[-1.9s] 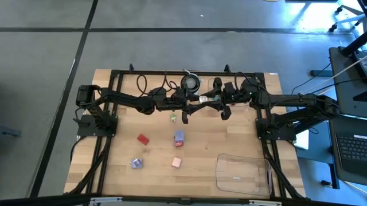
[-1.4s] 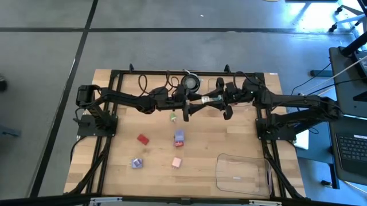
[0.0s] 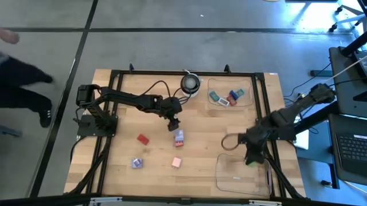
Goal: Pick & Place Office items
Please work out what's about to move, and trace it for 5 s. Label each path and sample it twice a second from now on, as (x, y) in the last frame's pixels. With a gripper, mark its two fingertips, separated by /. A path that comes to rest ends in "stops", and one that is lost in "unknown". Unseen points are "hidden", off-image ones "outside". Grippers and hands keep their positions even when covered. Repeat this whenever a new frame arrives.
green plug adapter: (253, 163) (249, 170) (245, 178) (242, 182) stops
robot's left gripper: (178, 113)/(180, 122) (177, 109)/(178, 119) (176, 107)/(178, 117) (170, 112)/(178, 116) (167, 113)/(176, 113) (166, 117)/(175, 116) (165, 122)/(174, 121) (165, 117)/(173, 118) (165, 119)/(172, 119) (177, 119)/(181, 119) (204, 103)/(206, 105)
robot's right gripper: (247, 165)/(246, 161) (247, 176)/(248, 171) (244, 177)/(245, 170) (252, 180)/(253, 173) (261, 171)/(261, 163) (265, 162)/(264, 154) (262, 158)/(261, 150) (261, 156)/(259, 148) (260, 156)/(258, 147) (258, 154)/(257, 146) (244, 139)/(245, 132)

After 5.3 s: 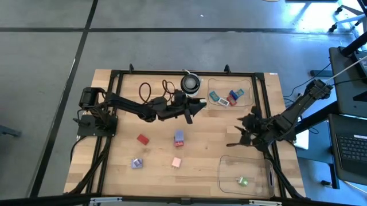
green plug adapter: (202, 102) (204, 106) (203, 111) (202, 116) (202, 116) (205, 116) (218, 119) (232, 122) (237, 140) (242, 159) (243, 170)
robot's left gripper: (205, 100)/(206, 103) (206, 103)/(207, 106) (206, 109)/(206, 111) (206, 112)/(205, 114) (206, 113)/(205, 115) (205, 110)/(205, 112) (205, 105)/(205, 108) (204, 107)/(207, 110) (204, 111)/(207, 113) (201, 123)/(205, 126) (200, 143)/(202, 148)
robot's right gripper: (235, 125)/(237, 119) (228, 113)/(232, 102) (216, 124)/(216, 110) (203, 123)/(204, 110) (199, 122)/(199, 110) (199, 120)/(200, 112) (205, 116)/(206, 108) (229, 128)/(228, 121) (256, 158)/(252, 151) (248, 173)/(245, 167) (244, 180)/(243, 174)

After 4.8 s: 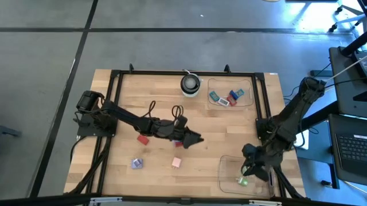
green plug adapter: (245, 170) (241, 171) (238, 172) (237, 175) (235, 175) (232, 174) (226, 172) stops
robot's left gripper: (201, 136)/(204, 140) (198, 147)/(200, 152) (198, 143)/(201, 148) (198, 140)/(201, 146) (198, 137)/(201, 143) (198, 139)/(200, 147) (198, 139)/(200, 147) (187, 126)/(191, 132) (178, 108)/(186, 113) (183, 103)/(191, 108) (189, 115)/(194, 122)
robot's right gripper: (244, 175)/(242, 169) (243, 182)/(243, 176) (235, 177)/(235, 171) (236, 179)/(233, 172) (234, 179)/(232, 172) (233, 181)/(232, 169) (239, 176)/(238, 166) (242, 157)/(241, 148) (239, 131)/(239, 121) (232, 111)/(234, 101) (223, 105)/(227, 96)

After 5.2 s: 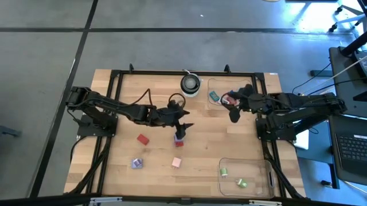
purple plug adapter: (179, 136) (179, 136) (179, 136) (179, 137) (180, 137) (180, 137) (180, 137) (185, 126) (199, 110) (206, 100) (206, 96)
robot's left gripper: (190, 114)/(194, 124) (181, 125)/(181, 137) (177, 128)/(177, 140) (179, 130)/(178, 143) (179, 127)/(180, 140) (180, 131)/(181, 143) (180, 132)/(181, 142) (185, 127)/(186, 137) (198, 103)/(202, 114) (204, 94)/(208, 105) (203, 89)/(208, 100)
robot's right gripper: (222, 104)/(228, 95) (222, 103)/(229, 95) (222, 102)/(229, 95) (222, 103)/(228, 95) (222, 103)/(228, 96) (222, 103)/(228, 96) (222, 103)/(228, 95) (222, 103)/(228, 95) (221, 103)/(228, 95) (221, 102)/(228, 96) (215, 100)/(220, 94)

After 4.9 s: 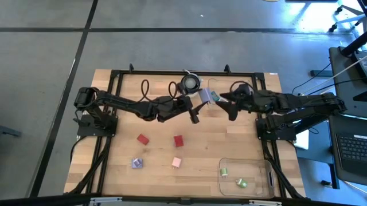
purple plug adapter: (206, 96) (206, 96) (206, 97) (206, 98) (211, 107) (223, 129) (231, 154) (237, 173) hidden hidden hidden
robot's left gripper: (203, 90)/(208, 101) (203, 90)/(208, 101) (203, 92)/(207, 103) (203, 91)/(207, 103) (201, 92)/(207, 104) (192, 103)/(198, 113) (183, 110)/(188, 120) (180, 112)/(185, 122) (180, 124)/(187, 132) (167, 139)/(175, 146) (153, 142)/(151, 154)
robot's right gripper: (216, 102)/(220, 95) (210, 97)/(214, 92) (203, 98)/(207, 94) (204, 98)/(205, 96) (208, 99)/(209, 98) (224, 136)/(225, 134) (236, 166)/(237, 163) (236, 175)/(238, 172) (233, 174)/(234, 170) (232, 175)/(232, 169) (237, 180)/(237, 171)

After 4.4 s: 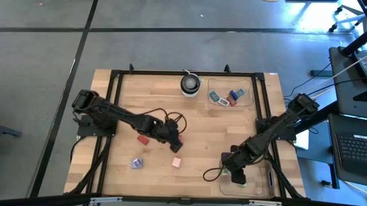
red plug adapter: (143, 139) hidden hidden hidden hidden hidden hidden (190, 120) (198, 113) (199, 110) (201, 107)
robot's left gripper: (172, 137)/(179, 144) (154, 142)/(156, 154) (145, 134)/(140, 145) (145, 136)/(140, 146) (145, 136)/(141, 146) (145, 139)/(143, 144) (168, 137)/(167, 143) (190, 115)/(191, 122) (199, 108)/(201, 115) (200, 104)/(203, 111) (200, 103)/(203, 111)
robot's right gripper: (232, 174)/(232, 169) (236, 179)/(235, 170) (237, 179)/(237, 171) (233, 173)/(233, 166) (231, 171)/(231, 163) (230, 170)/(230, 162) (230, 170)/(230, 162) (213, 136)/(215, 129) (207, 113)/(210, 107) (198, 112)/(203, 104) (197, 108)/(200, 103)

